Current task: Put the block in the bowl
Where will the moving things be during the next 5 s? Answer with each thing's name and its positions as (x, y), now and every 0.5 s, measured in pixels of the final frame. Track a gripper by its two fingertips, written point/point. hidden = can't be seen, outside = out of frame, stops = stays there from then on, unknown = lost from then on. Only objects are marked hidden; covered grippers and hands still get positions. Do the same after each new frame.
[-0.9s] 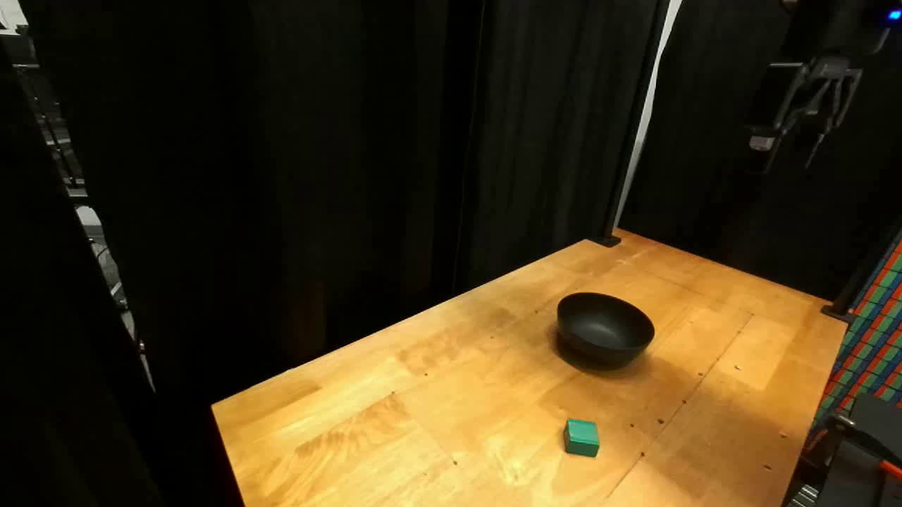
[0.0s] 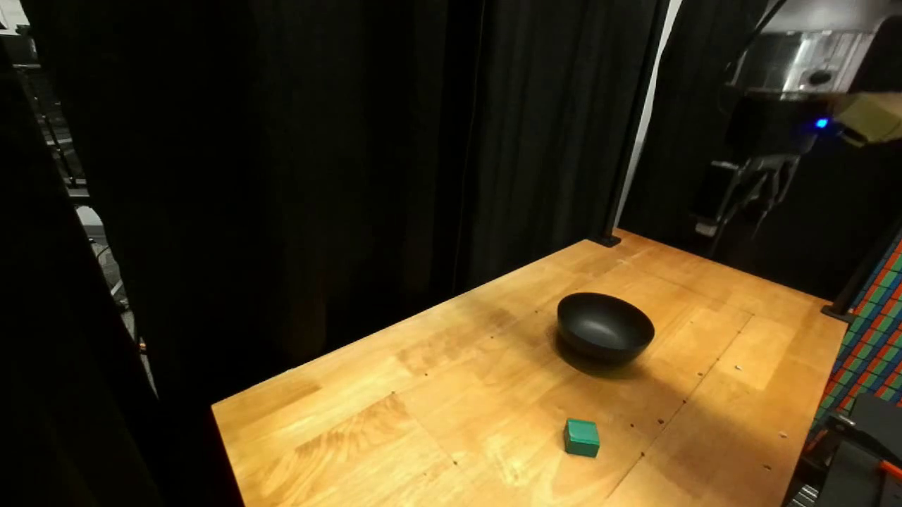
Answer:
green block: (581, 438) (581, 438) (581, 438) (577, 435) (580, 427) (585, 420) (591, 414) (598, 409) (604, 393) (597, 327) (578, 327)
gripper: (741, 235)/(704, 250) (687, 363)/(651, 388) (614, 417)/(578, 447) (584, 428)/(547, 457) (581, 406)/(544, 433) (586, 395)/(549, 420) (600, 392)/(562, 414) (602, 411)/(583, 423) (597, 386)/(584, 394) (593, 304)/(581, 312) (590, 278)/(569, 289)

